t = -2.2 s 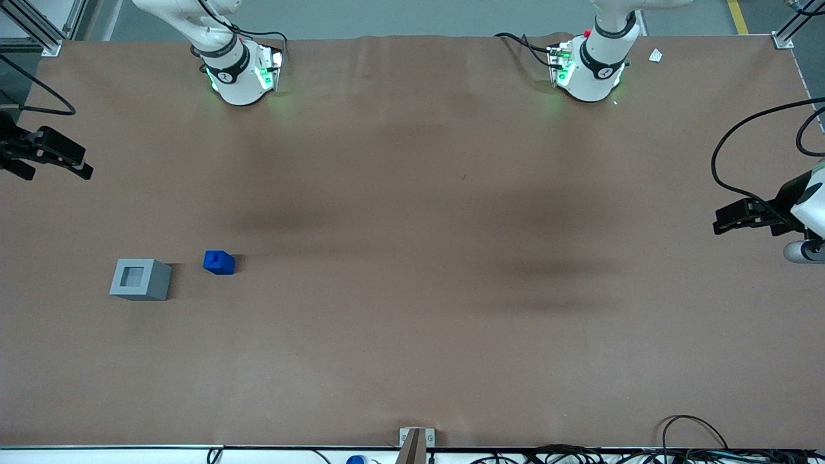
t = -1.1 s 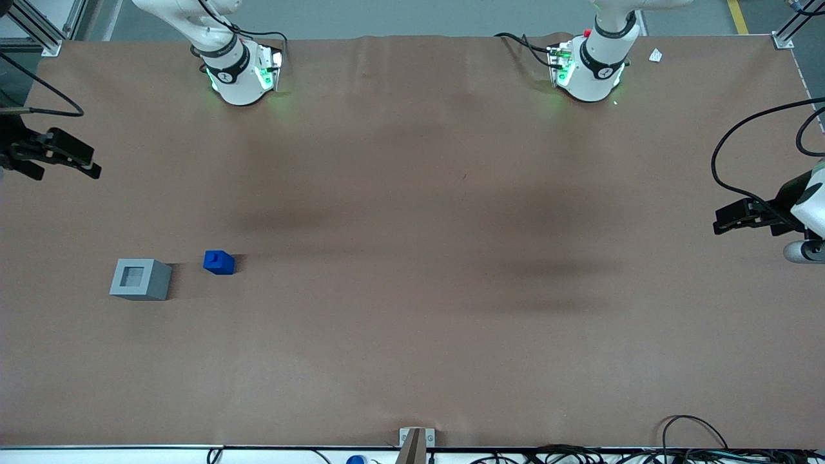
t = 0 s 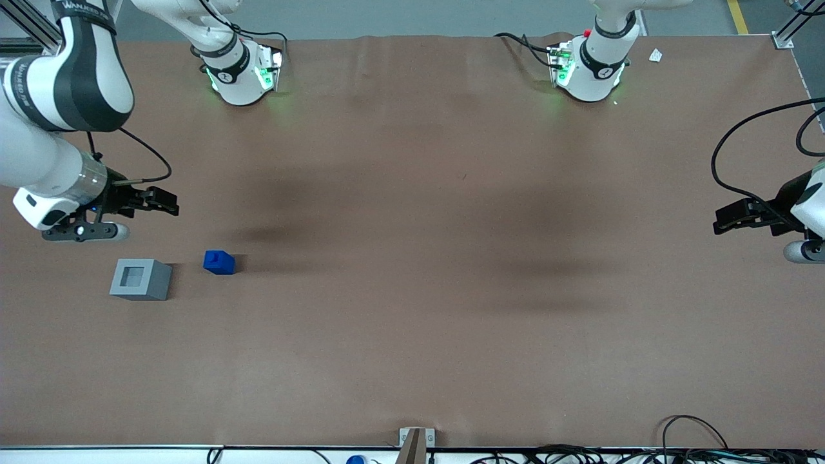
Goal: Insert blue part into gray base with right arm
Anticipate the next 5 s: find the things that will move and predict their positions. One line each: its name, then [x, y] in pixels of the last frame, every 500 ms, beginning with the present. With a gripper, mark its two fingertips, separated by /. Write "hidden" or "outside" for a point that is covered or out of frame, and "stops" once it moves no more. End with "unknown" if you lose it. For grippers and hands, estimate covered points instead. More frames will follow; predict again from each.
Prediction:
blue block part: [219, 263] [219, 263] [219, 263] [219, 263] [219, 263] [219, 263] [219, 264] [219, 264] [215, 267] [192, 271] [160, 275]
gripper: [135, 214]/[176, 211] [168, 232]/[206, 229] [195, 252]/[229, 249] [199, 258]/[232, 255] [202, 258]/[232, 256] [203, 258]/[231, 256] [207, 258]/[230, 257] [209, 259]/[227, 258] [205, 261]/[223, 260] [176, 264]/[195, 264] [146, 269]/[165, 271]

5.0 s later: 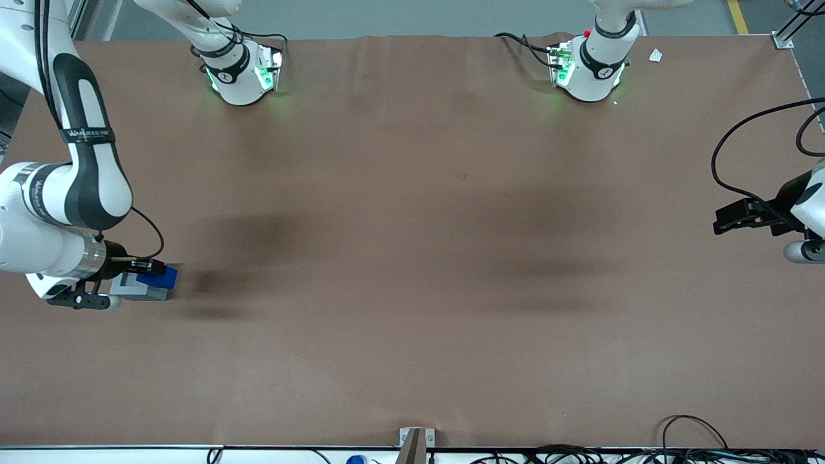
blue block part: [157, 276] [136, 274] [125, 273] stops
gripper: [145, 269]/[164, 271] [124, 267]/[143, 269] [109, 265]/[128, 266] [107, 264]/[127, 265] [109, 264]/[128, 264] [113, 264]/[132, 264] [114, 265]/[133, 265] [113, 266]/[132, 267] stops

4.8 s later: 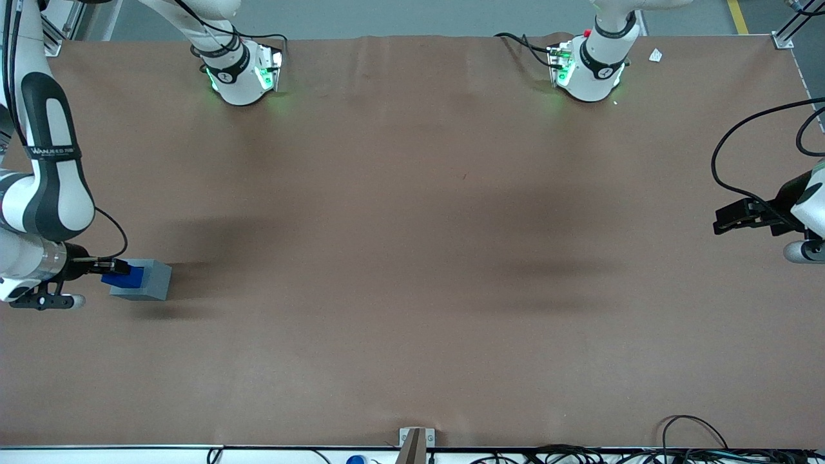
gripper: [110, 271]/[129, 271] [107, 269]/[126, 270] [108, 269]/[127, 269] [112, 268]/[131, 269] [107, 268]/[134, 268] [100, 269]/[135, 269] [88, 266]/[123, 267] [74, 243]/[113, 246] [76, 192]/[122, 197] [66, 152]/[112, 157] [62, 151]/[109, 153]

